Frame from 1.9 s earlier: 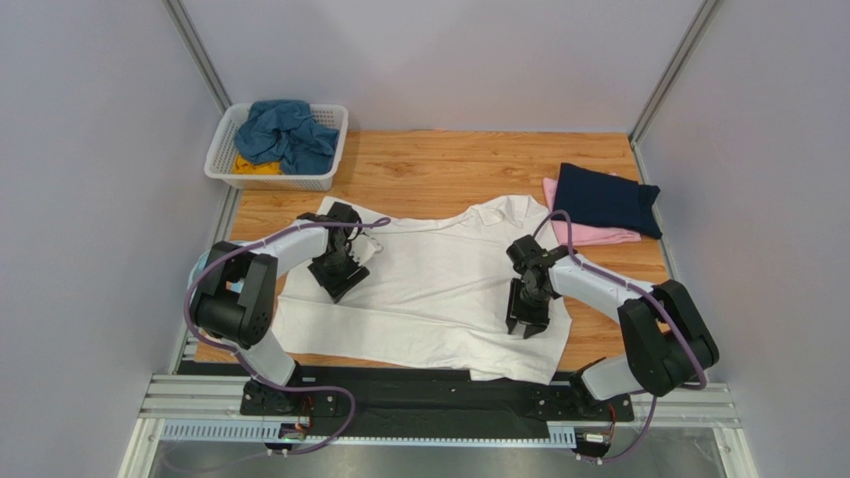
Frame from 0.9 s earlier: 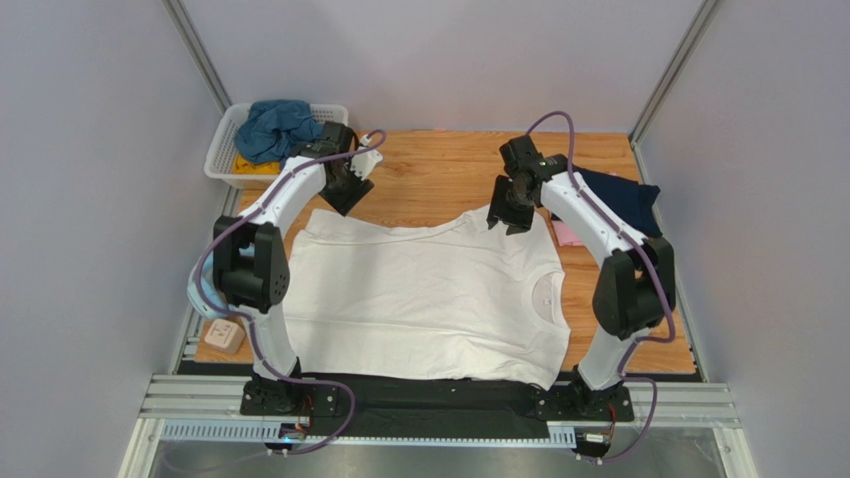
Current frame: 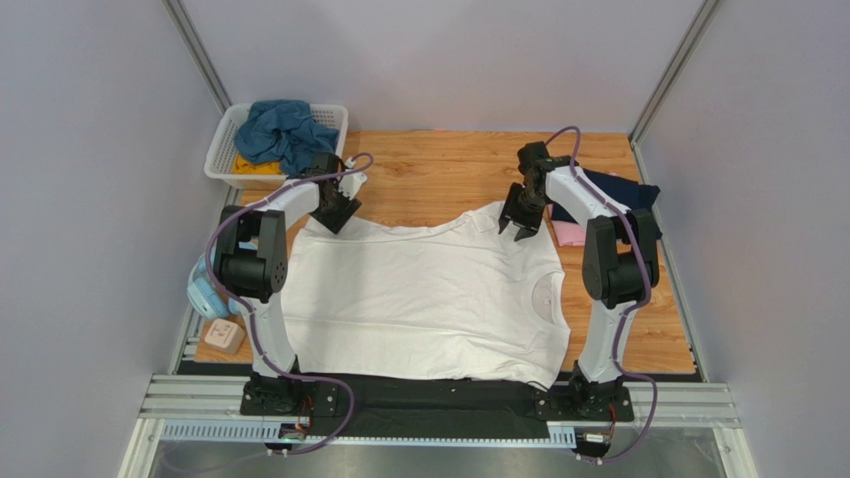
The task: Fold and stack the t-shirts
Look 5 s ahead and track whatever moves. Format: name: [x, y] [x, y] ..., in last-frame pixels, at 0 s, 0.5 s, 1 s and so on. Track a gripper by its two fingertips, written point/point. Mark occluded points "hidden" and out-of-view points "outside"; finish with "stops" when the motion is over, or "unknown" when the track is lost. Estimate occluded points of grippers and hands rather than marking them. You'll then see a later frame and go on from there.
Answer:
robot's left gripper: [320, 217]/[338, 230] [307, 207]/[330, 216] [304, 209]/[324, 211] [310, 205]/[329, 206] [311, 208]/[327, 211] [313, 206]/[322, 207] [313, 207]/[331, 211] [311, 208]/[329, 212] [306, 201]/[324, 202] [311, 212]/[326, 213] [295, 186]/[311, 191]

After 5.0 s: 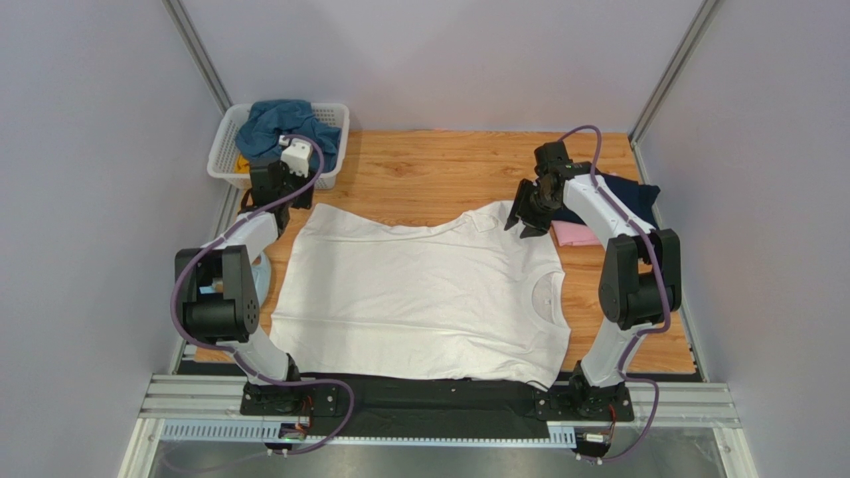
robot's left gripper: [296, 185]/[313, 190] [292, 206]/[308, 213] [279, 232]/[295, 237] [296, 204]/[308, 211] [308, 224]/[318, 230] [307, 213]/[317, 219] [315, 216]/[320, 220] stops
robot's right gripper: [508, 228]/[522, 235] [507, 233]/[521, 240] [506, 236]/[520, 243] [504, 235]/[518, 242] [504, 235]/[518, 242] [503, 235]/[517, 242] [501, 228]/[515, 235] [505, 219]/[519, 223] [490, 230]/[505, 227] [510, 226]/[522, 222] [506, 225]/[517, 222]

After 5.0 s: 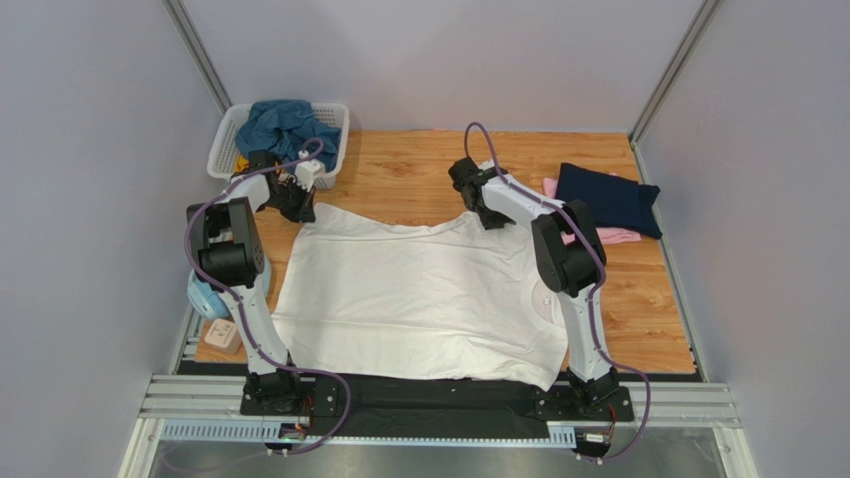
robot's left gripper: [315, 220]/[315, 220] [315, 220]/[315, 220] [313, 214]/[313, 214] [311, 205]/[314, 207] [323, 210]/[328, 213] [326, 209]/[332, 213] [327, 199]/[342, 209] [326, 211]/[340, 222] [328, 211]/[340, 220] [328, 224]/[338, 234] [333, 228]/[333, 228]
robot's right gripper: [505, 225]/[516, 222] [506, 227]/[506, 227] [511, 216]/[511, 216] [519, 207]/[519, 207] [525, 249]/[525, 249] [532, 288]/[532, 288] [532, 300]/[532, 300] [533, 300]/[533, 300] [536, 300]/[536, 300] [542, 298]/[542, 298] [545, 300]/[545, 300]

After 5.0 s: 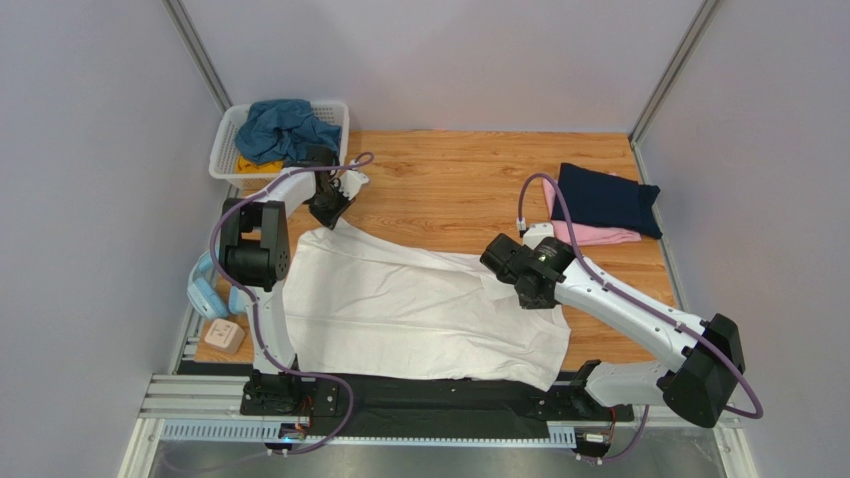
white t-shirt: [420, 313] [417, 305] [420, 299] [424, 283] [425, 265] [424, 271] [421, 282] [418, 291] [418, 289] [414, 295] [413, 296]
robot's left gripper: [333, 228]/[333, 228] [331, 202]/[331, 202] [324, 199]/[324, 199] [315, 180]/[315, 180] [318, 169]/[318, 169] [314, 193]/[314, 193] [310, 203]/[310, 203] [310, 219]/[310, 219] [307, 216]/[307, 216] [298, 234]/[298, 234] [296, 238]/[296, 238]
robot's right gripper: [545, 300]/[545, 300] [548, 276]/[548, 276] [551, 240]/[551, 240] [543, 187]/[543, 187] [549, 165]/[549, 165] [547, 185]/[547, 185] [556, 223]/[556, 223] [555, 248]/[555, 248] [548, 247]/[548, 247] [539, 291]/[542, 290] [533, 286]/[547, 285]

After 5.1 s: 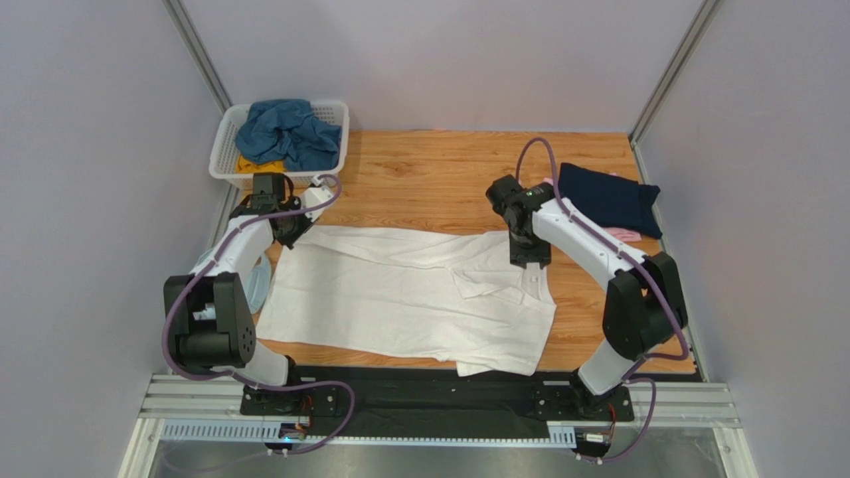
robot's left gripper: [296, 236]/[296, 236] [291, 264]/[296, 270] [282, 214]/[308, 238] [303, 246]/[309, 251] [303, 253]/[307, 256] [296, 248]/[311, 261] [289, 245]/[301, 253] [283, 241]/[291, 245] [290, 246]/[299, 250] [294, 261]/[301, 265] [296, 258]/[296, 258]
robot's right gripper: [528, 266]/[542, 266] [519, 253]/[527, 253] stops

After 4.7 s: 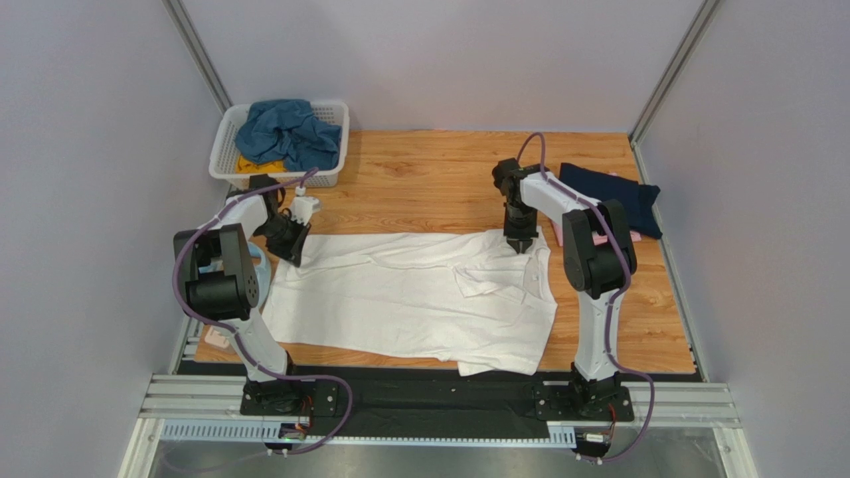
robot's left gripper: [297, 264]/[299, 265] [296, 253]/[296, 253] [297, 254]/[297, 254] [298, 254]/[298, 254] [297, 254]/[297, 254] [297, 251]/[297, 251] [296, 251]/[296, 251] [296, 251]/[296, 251] [296, 251]/[296, 251] [295, 250]/[295, 250] [291, 231]/[291, 231]
robot's right gripper: [521, 251]/[524, 251] [523, 253]/[532, 254] [509, 289]/[523, 288] [498, 285]/[513, 284] [482, 290]/[497, 283] [493, 296]/[507, 283] [493, 292]/[505, 279] [485, 282]/[492, 275] [475, 287]/[486, 278] [477, 286]/[485, 283] [481, 276]/[481, 276]

